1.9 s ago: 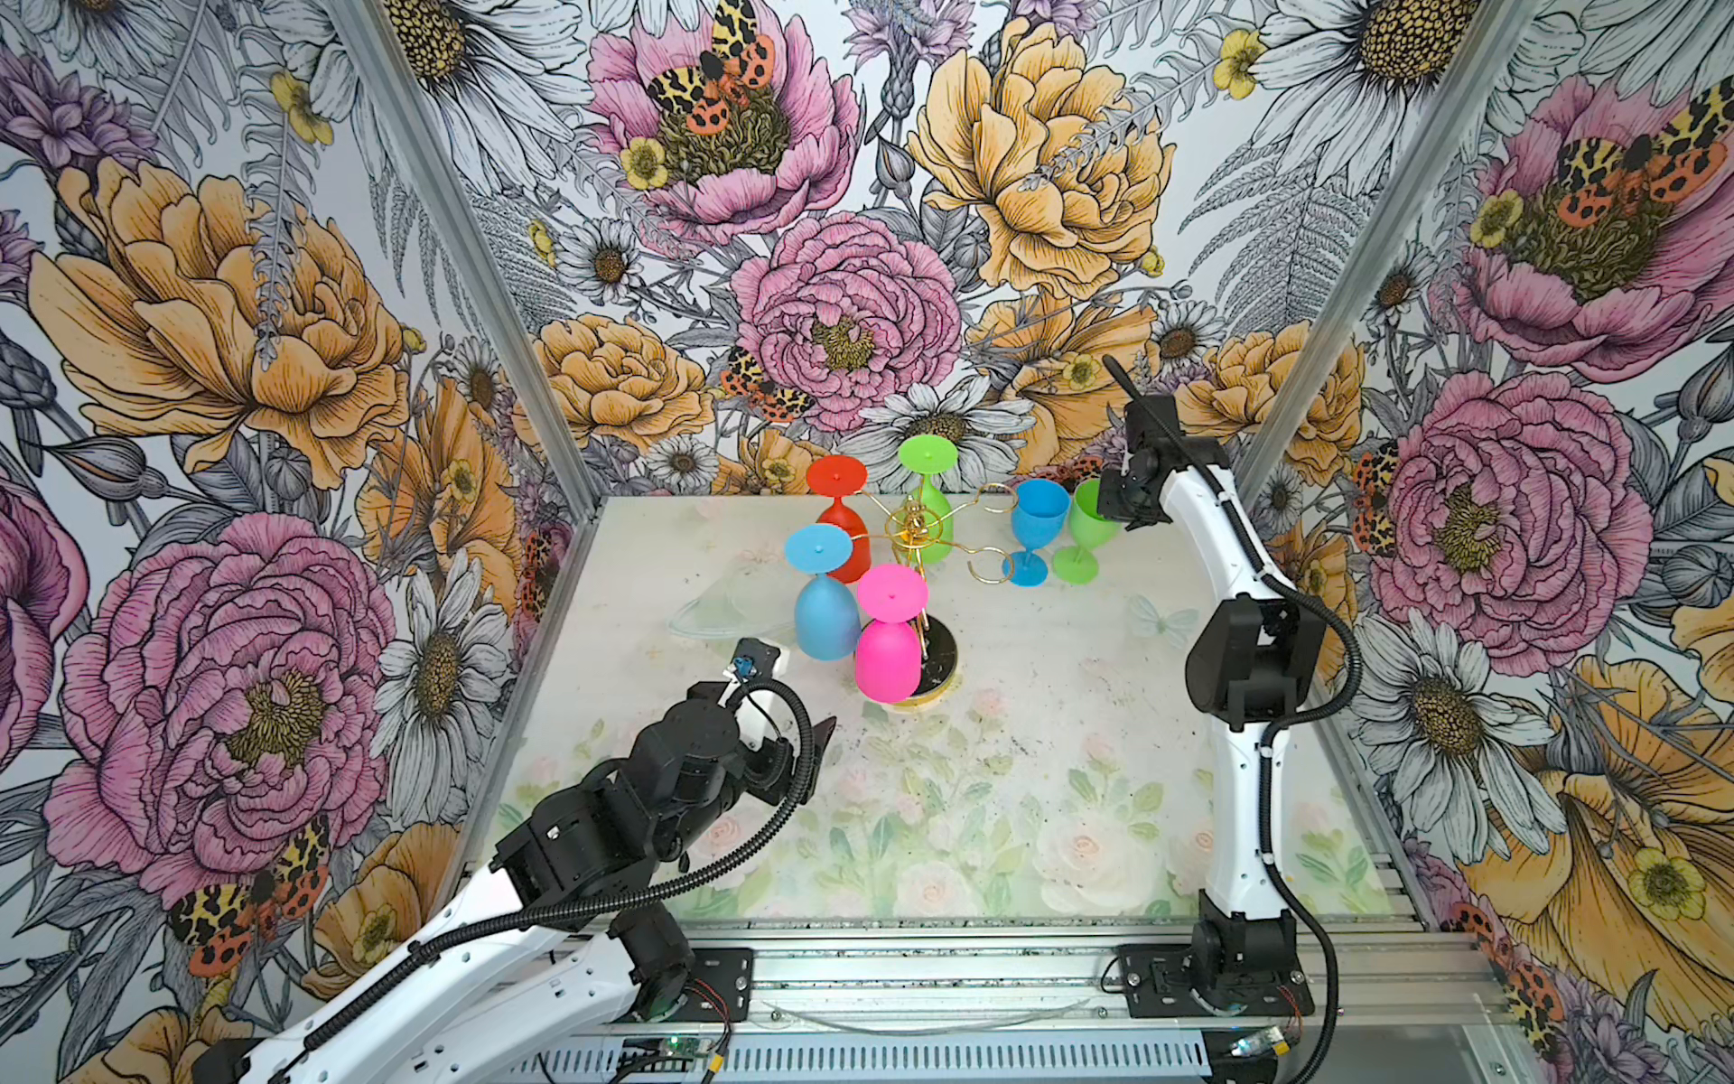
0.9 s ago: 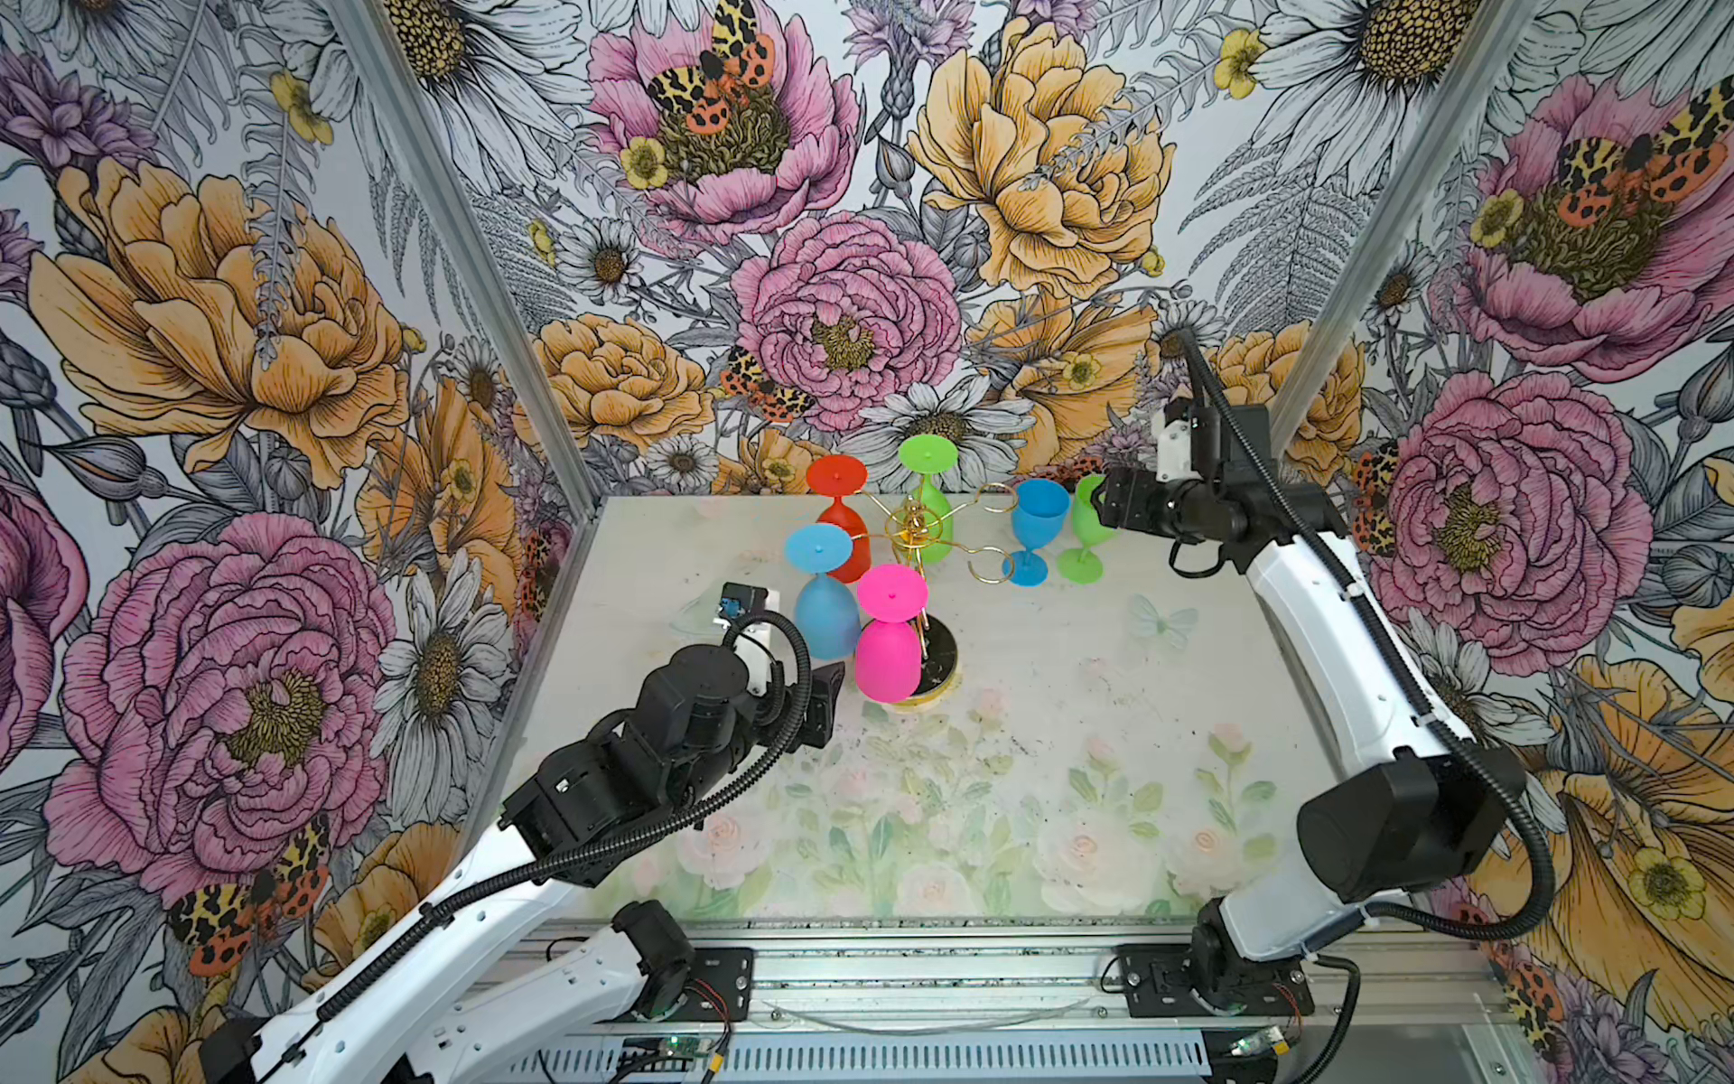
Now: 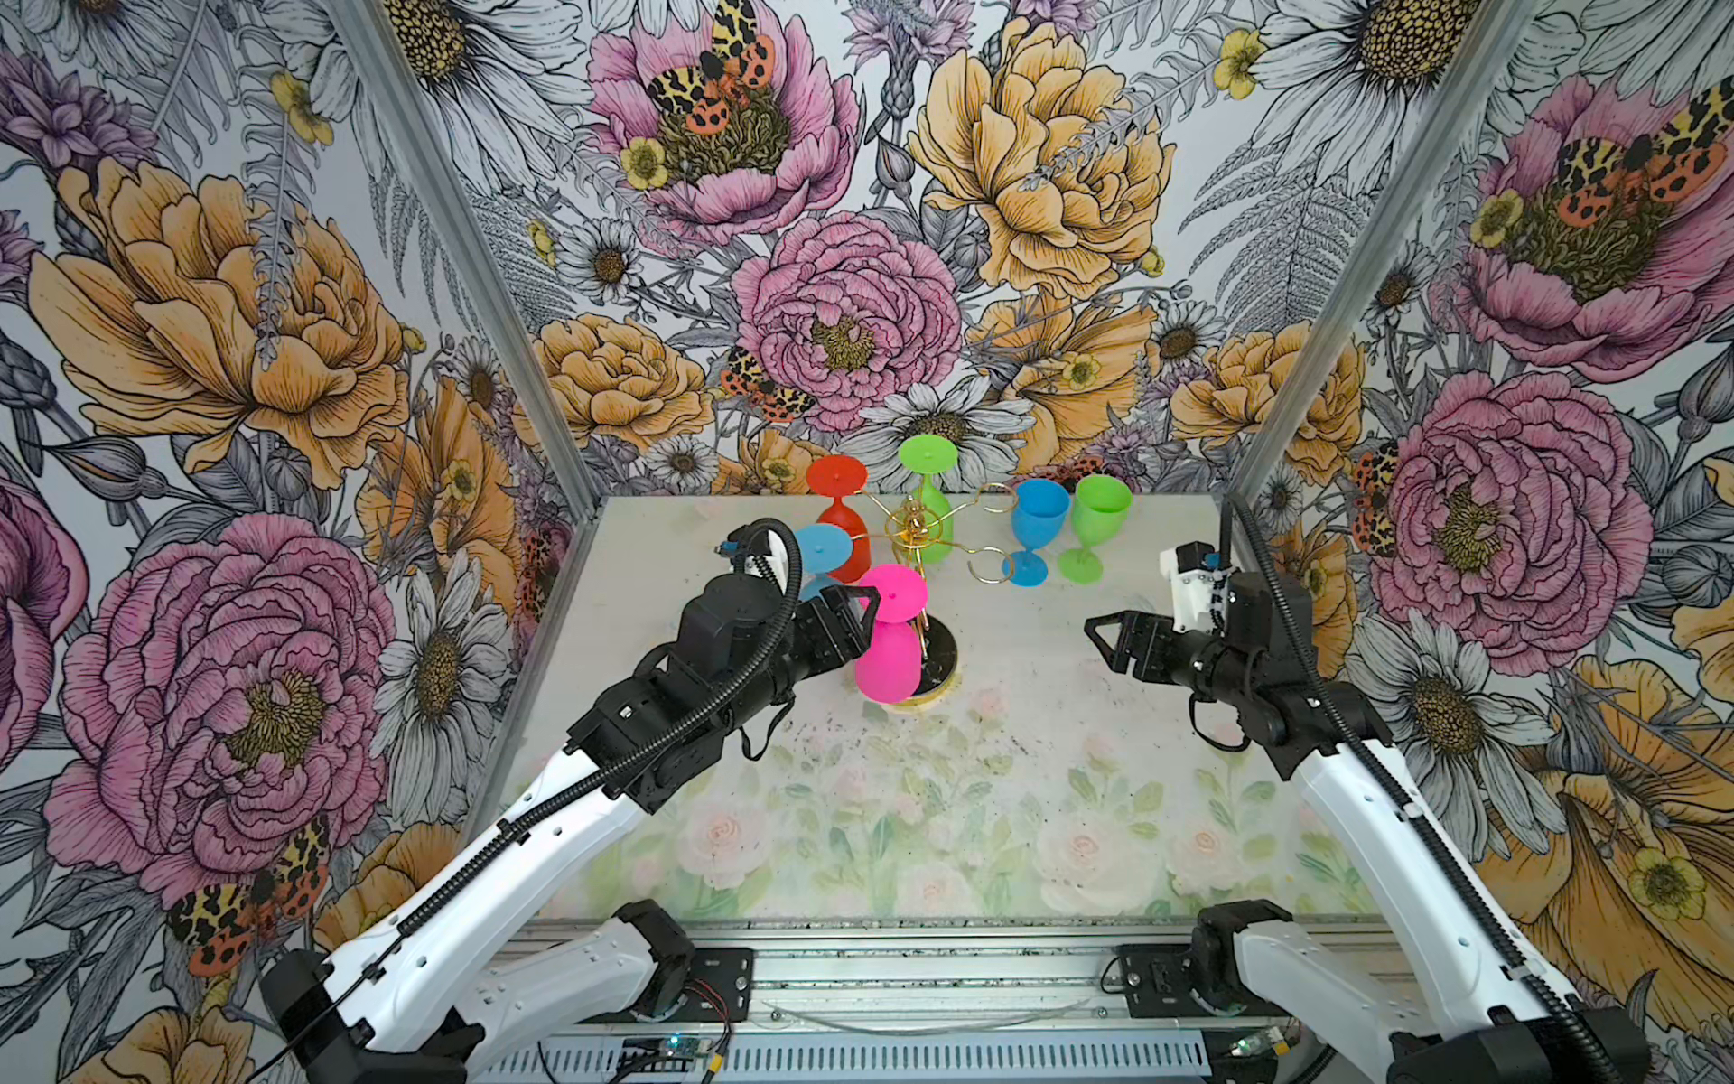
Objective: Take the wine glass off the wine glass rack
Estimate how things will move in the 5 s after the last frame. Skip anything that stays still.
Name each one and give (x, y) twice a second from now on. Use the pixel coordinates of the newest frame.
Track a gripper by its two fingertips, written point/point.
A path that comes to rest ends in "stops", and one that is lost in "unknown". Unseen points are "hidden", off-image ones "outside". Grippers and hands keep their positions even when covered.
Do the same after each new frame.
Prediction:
pink wine glass: (889, 637) (889, 637) (889, 637) (890, 637) (890, 636) (881, 630) (876, 624) (878, 620) (880, 618) (883, 607) (885, 602)
robot's left gripper: (831, 613)/(877, 595) (849, 606)/(878, 586) (866, 611)/(887, 594) (870, 610)/(884, 599) (872, 604)/(878, 599) (873, 596)/(875, 594) (871, 594)/(873, 592) (867, 591)/(869, 589) (869, 586)/(871, 584) (875, 571)/(876, 569) (879, 571)/(880, 568)

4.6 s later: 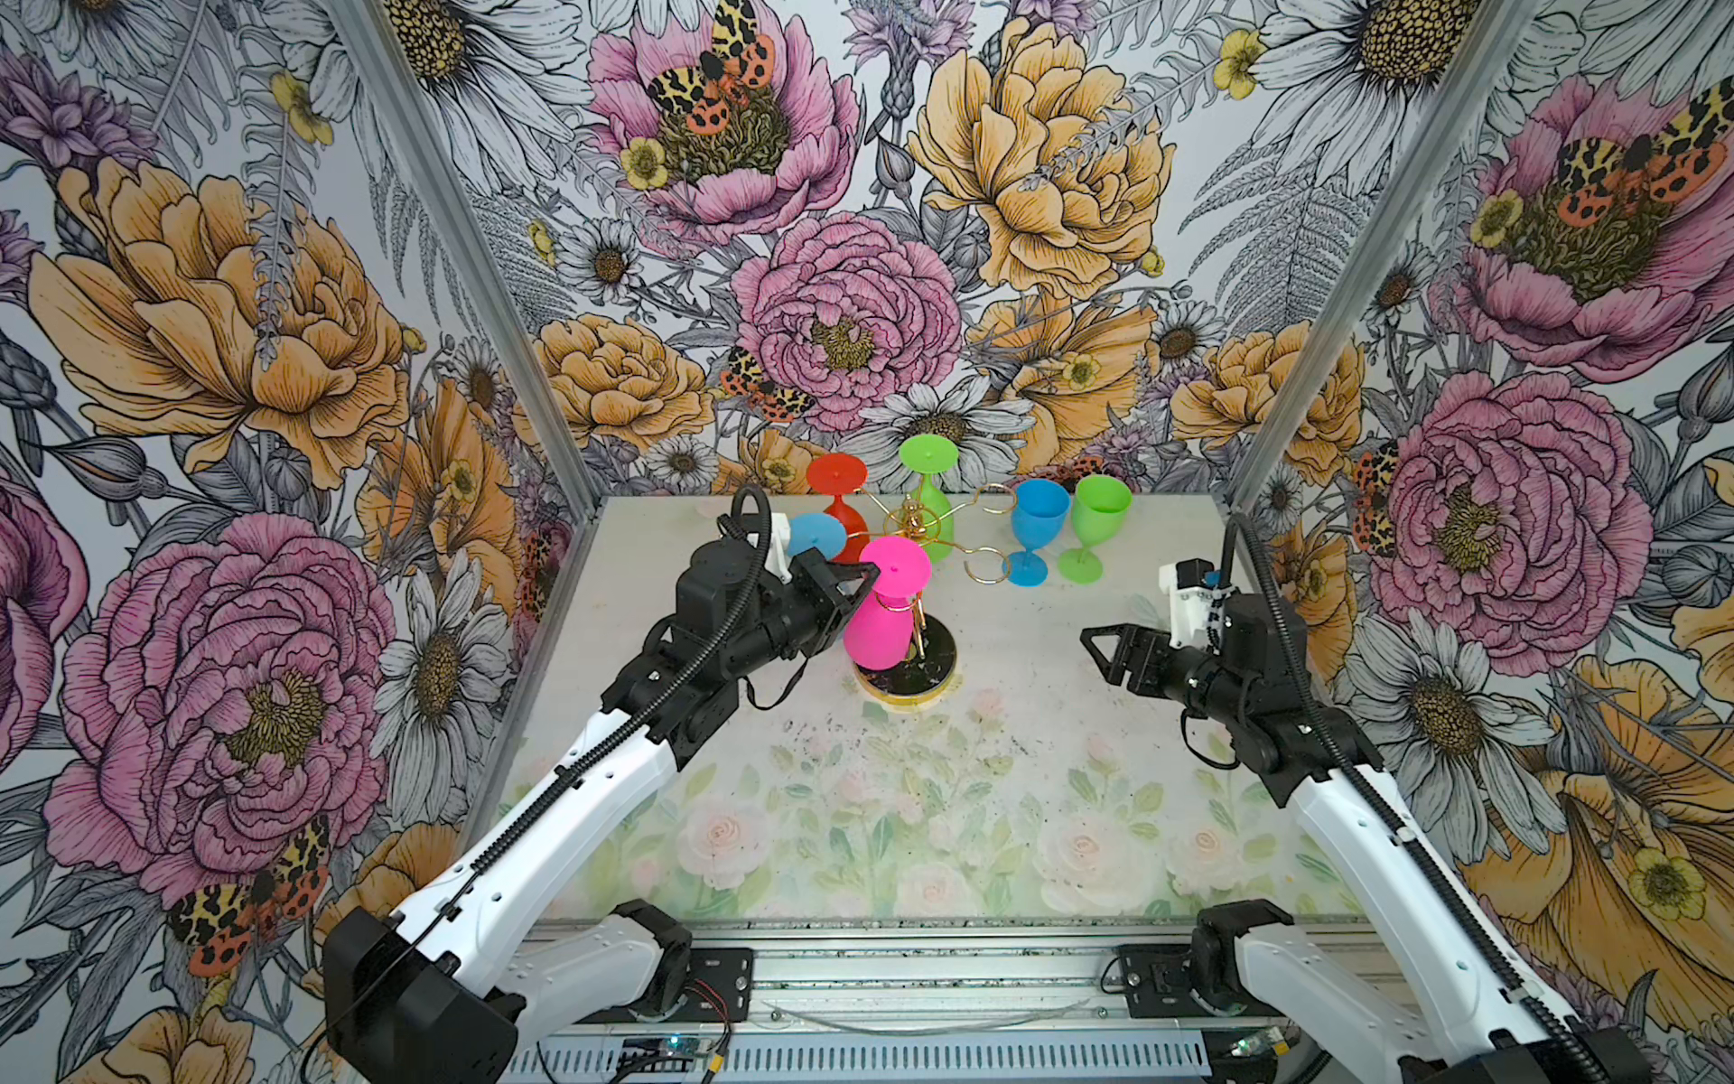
pink wine glass: (883, 604) (886, 602) (877, 590) (857, 596) (845, 642) (904, 701) (969, 720) (985, 723) (978, 710) (974, 709) (966, 701)
robot's left gripper: (874, 571)/(876, 569) (879, 569)/(880, 567) (871, 555)/(872, 553) (843, 566)/(844, 564) (818, 613)/(819, 611) (894, 700)/(895, 699) (972, 751)/(974, 753) (985, 815)/(986, 820) (965, 804)/(965, 808) (948, 794)/(947, 798) (932, 783)/(930, 786)
robot's right gripper: (1083, 635)/(1122, 642) (1083, 637)/(1123, 645) (1084, 637)/(1124, 645) (1082, 638)/(1122, 645) (1077, 640)/(1115, 648) (1059, 654)/(1095, 666) (1042, 657)/(1076, 672) (1033, 632)/(1066, 648) (1027, 600)/(1059, 612) (1007, 619)/(1037, 626) (998, 651)/(1021, 654)

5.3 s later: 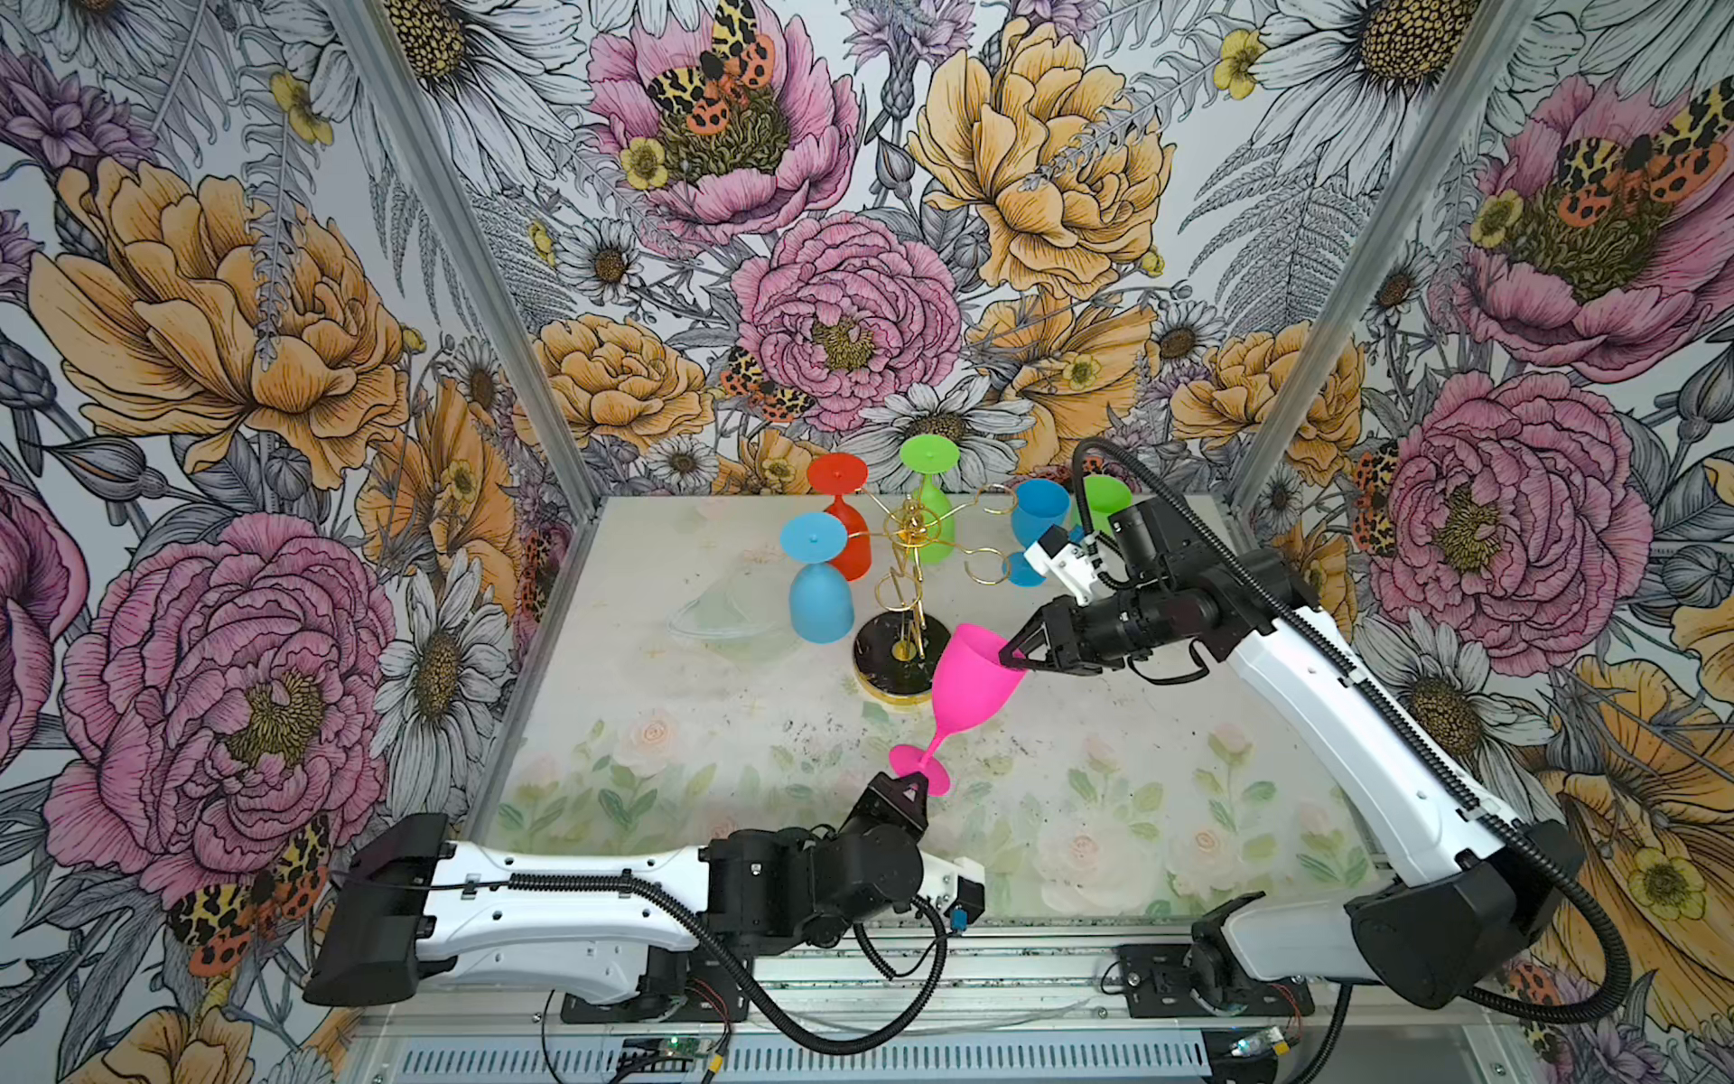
pink wine glass: (962, 696) (967, 696) (991, 688) (1033, 644) (1045, 598) (1030, 577) (1021, 572) stops
robot's left gripper: (922, 776)/(921, 779) (916, 774)/(914, 775) (931, 760)/(902, 790) (902, 690)/(927, 762) (838, 663)/(918, 705) (725, 662)/(805, 657) (724, 660)/(800, 646) (720, 650)/(793, 630) (726, 639)/(799, 617) (738, 603)/(807, 578) (758, 574)/(808, 546)
robot's right gripper: (1003, 658)/(1016, 660) (1011, 670)/(1013, 671) (1023, 670)/(1024, 670) (1093, 614)/(1094, 614) (1092, 573)/(1093, 573) (1067, 552)/(1069, 552) (1053, 545)/(1054, 545) (1049, 544)/(1050, 544) (1034, 529)/(1056, 528) (1037, 542)/(1089, 542) (1047, 636)/(1096, 639)

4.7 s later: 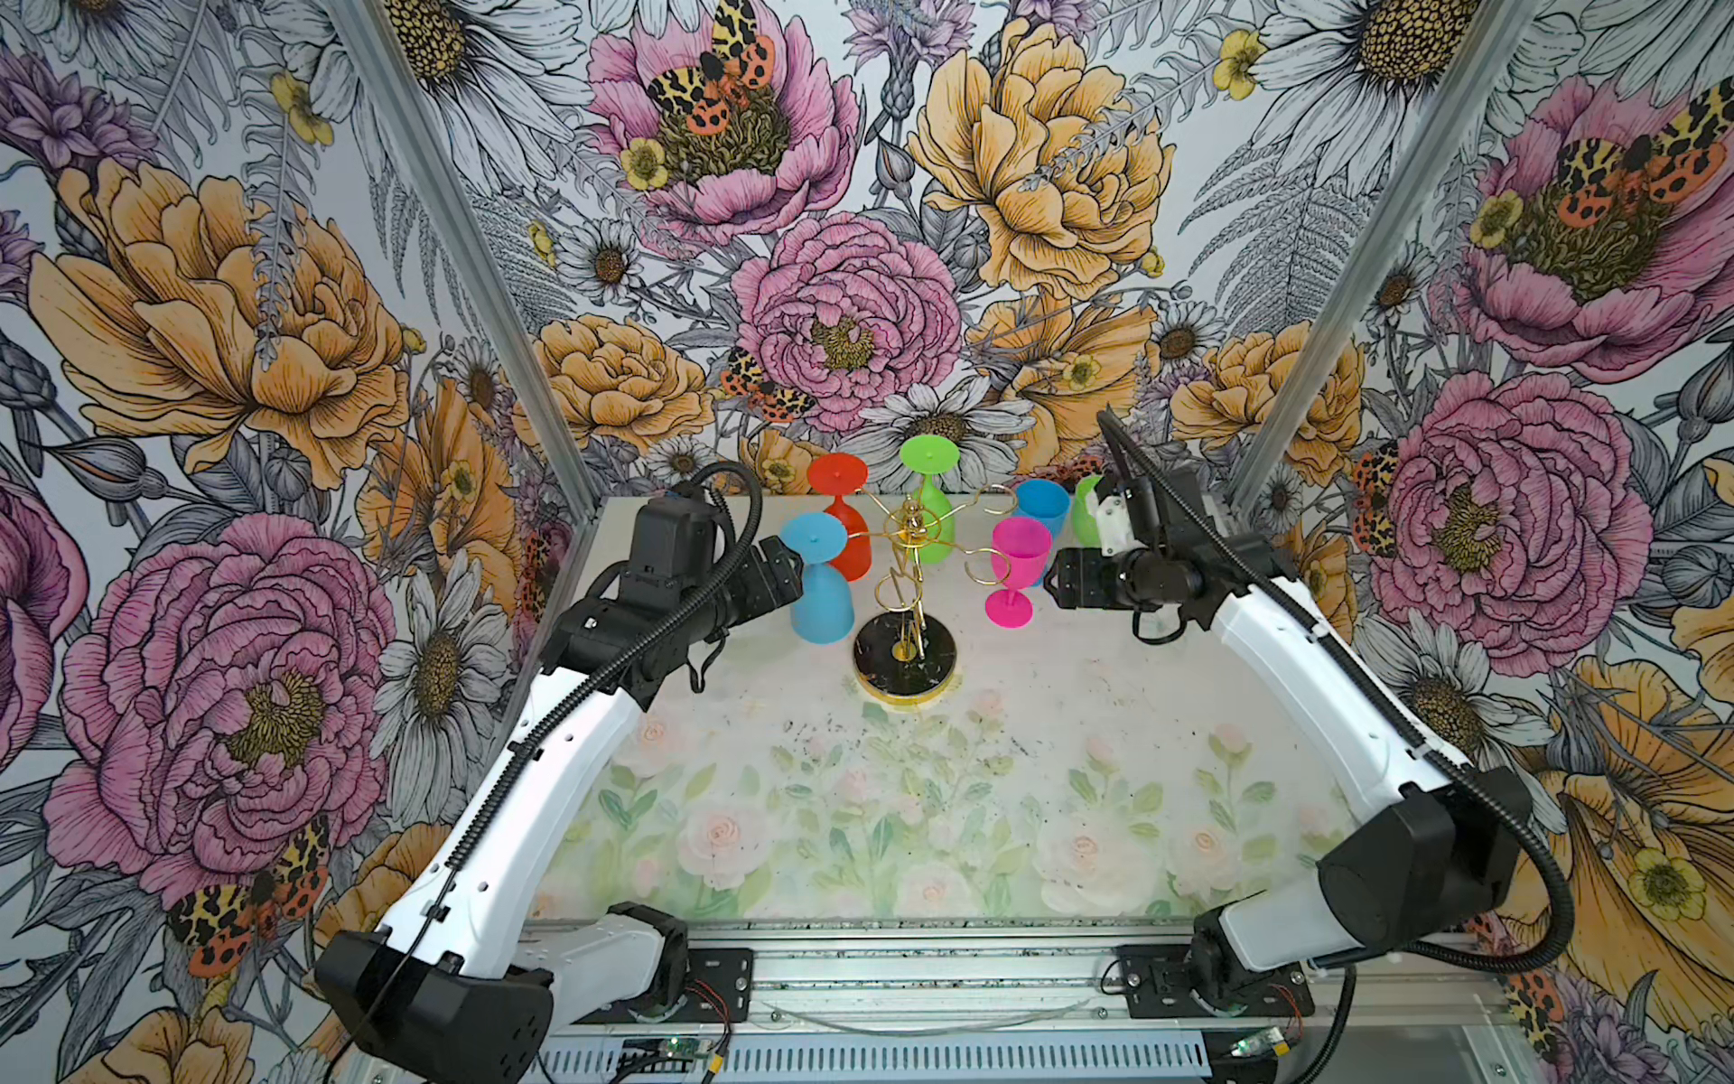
robot's left gripper: (738, 589)/(799, 561) (771, 564)/(814, 538) (790, 550)/(814, 532) (788, 554)/(801, 543) (787, 549)/(795, 542) (789, 551)/(799, 541) (798, 536)/(799, 534) (802, 537)/(803, 535) (804, 533)/(805, 531) (814, 532)/(815, 529) (824, 524)/(825, 522)
robot's right gripper: (1047, 581)/(1099, 582) (1047, 642)/(1092, 648) stops

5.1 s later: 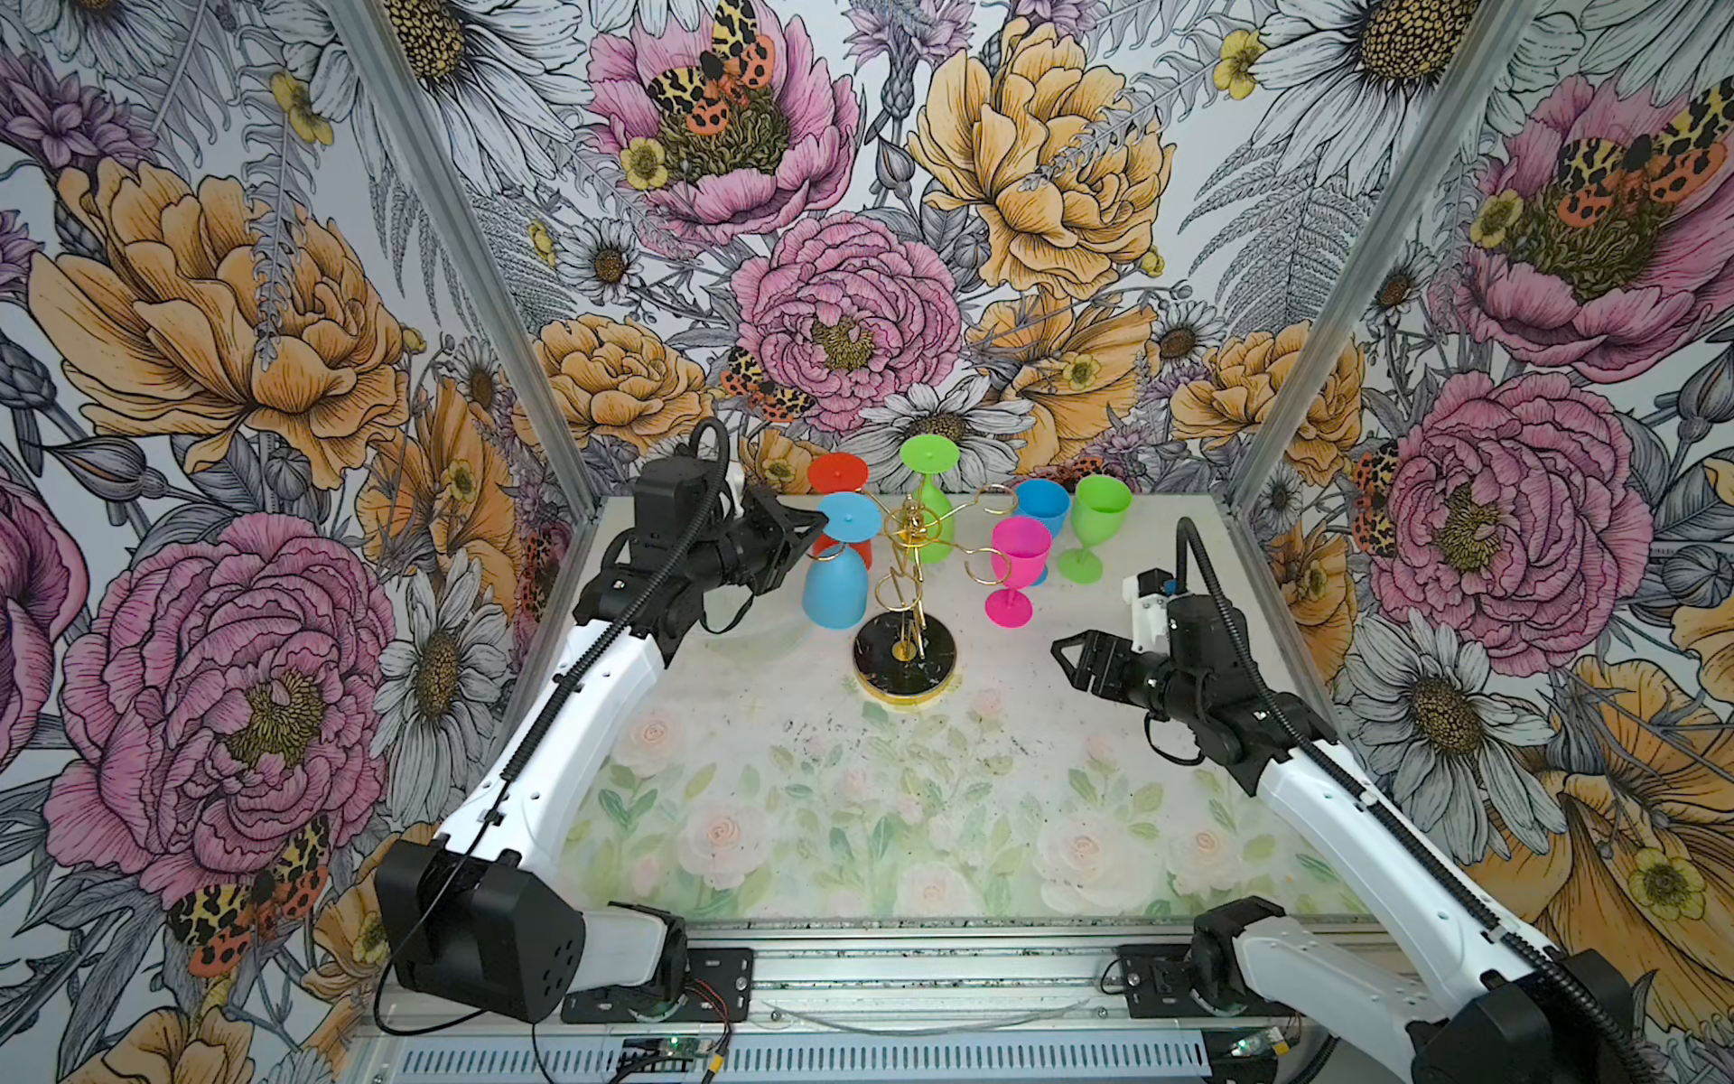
light blue wine glass: (840, 564) (835, 553) (816, 562) (779, 579) (769, 648) (841, 726) (912, 762) (963, 750) (960, 711) stops
robot's left gripper: (825, 521)/(826, 519) (815, 510)/(816, 507) (794, 521)/(795, 518) (751, 541)/(752, 538) (752, 617)/(753, 614) (853, 711)/(854, 710) (907, 757)/(910, 758) (966, 795)/(968, 798) (964, 794)/(964, 798) (949, 783)/(948, 786) (945, 785)/(944, 788)
robot's right gripper: (1055, 647)/(1096, 658) (1056, 646)/(1097, 657) (1056, 646)/(1097, 658) (1055, 646)/(1095, 658) (1035, 659)/(1074, 671) (1019, 663)/(1055, 675) (1002, 661)/(1033, 675) (994, 666)/(1024, 680) (992, 652)/(1024, 665) (999, 637)/(1031, 651) (999, 623)/(1031, 636)

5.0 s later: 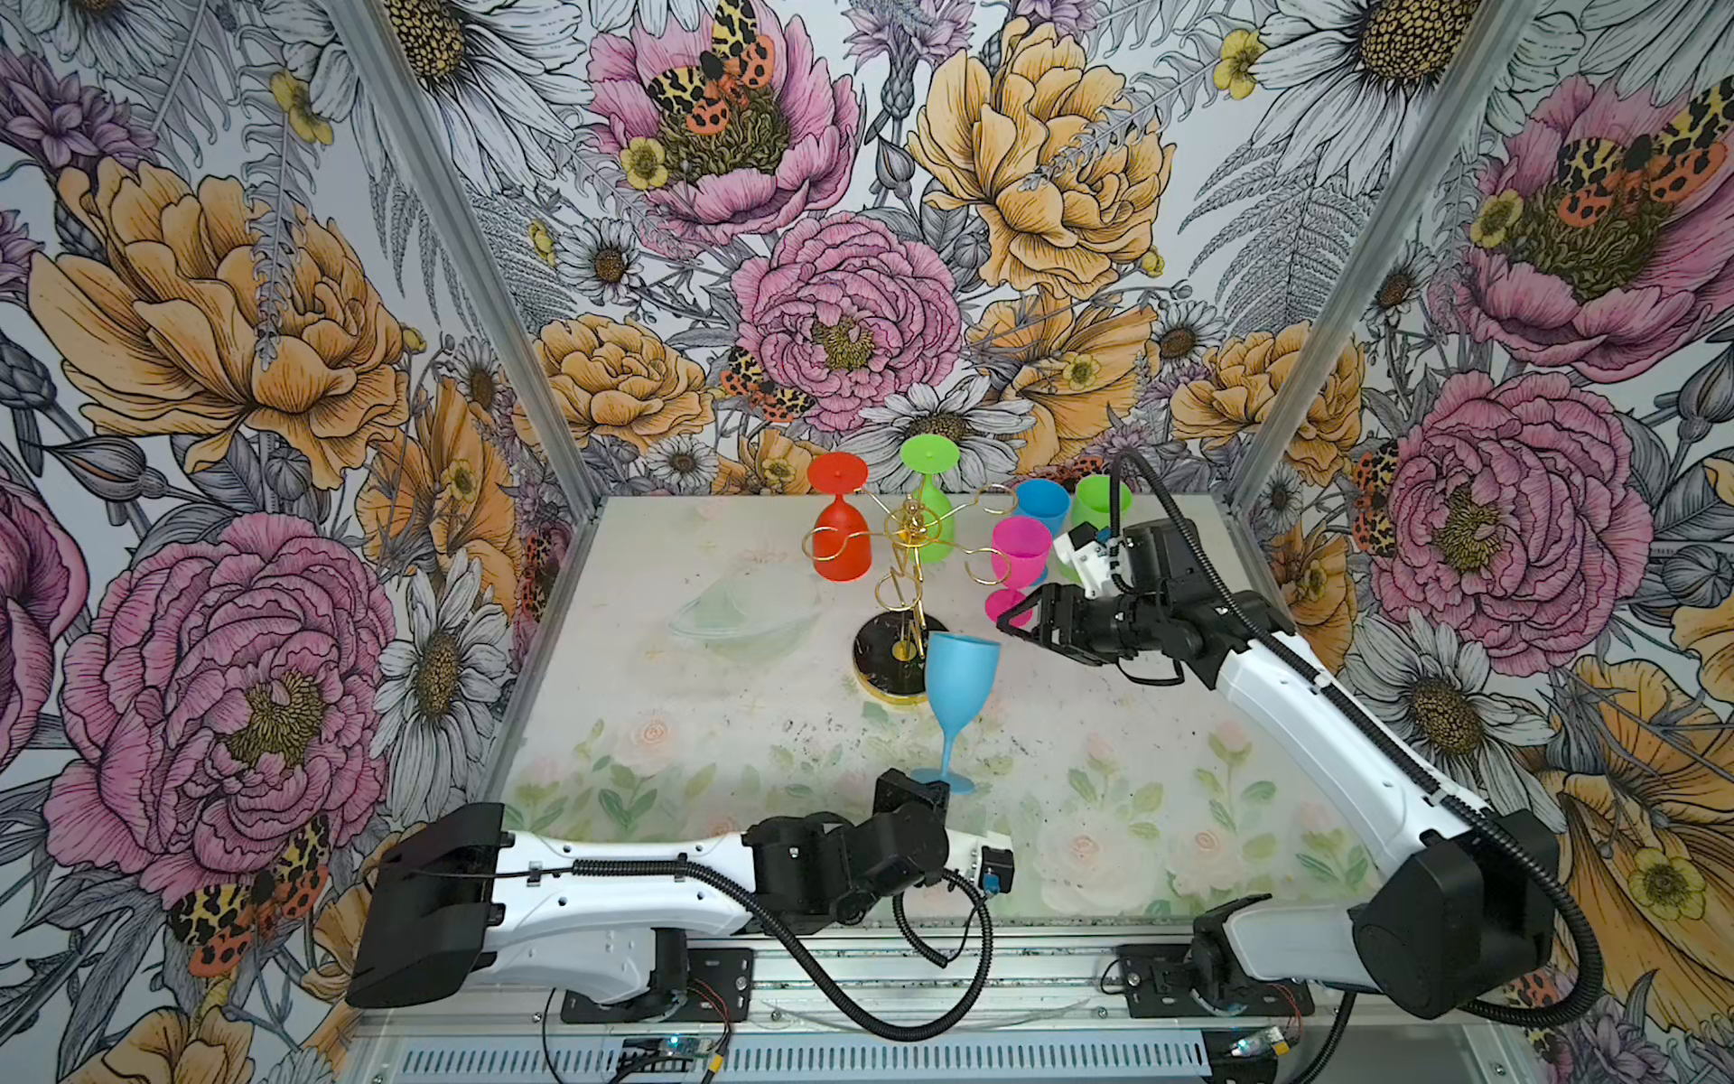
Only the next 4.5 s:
light blue wine glass: (956, 699) (965, 696) (973, 696) (976, 692) (990, 679) (1047, 647) (1083, 616) (1077, 579) stops
robot's left gripper: (945, 785)/(944, 788) (945, 779)/(943, 781) (938, 773)/(936, 775) (930, 767)/(926, 771) (937, 762)/(926, 784) (913, 710)/(948, 758) (826, 686)/(892, 719) (763, 684)/(836, 705) (746, 677)/(819, 696) (746, 672)/(819, 692)
robot's right gripper: (999, 623)/(1031, 636) (991, 642)/(1016, 652) (1006, 662)/(1015, 664) (1012, 667)/(1013, 667) (1023, 655)/(1024, 655) (1095, 623)/(1096, 623) (1128, 588)/(1130, 588) (1116, 548)/(1117, 548) stops

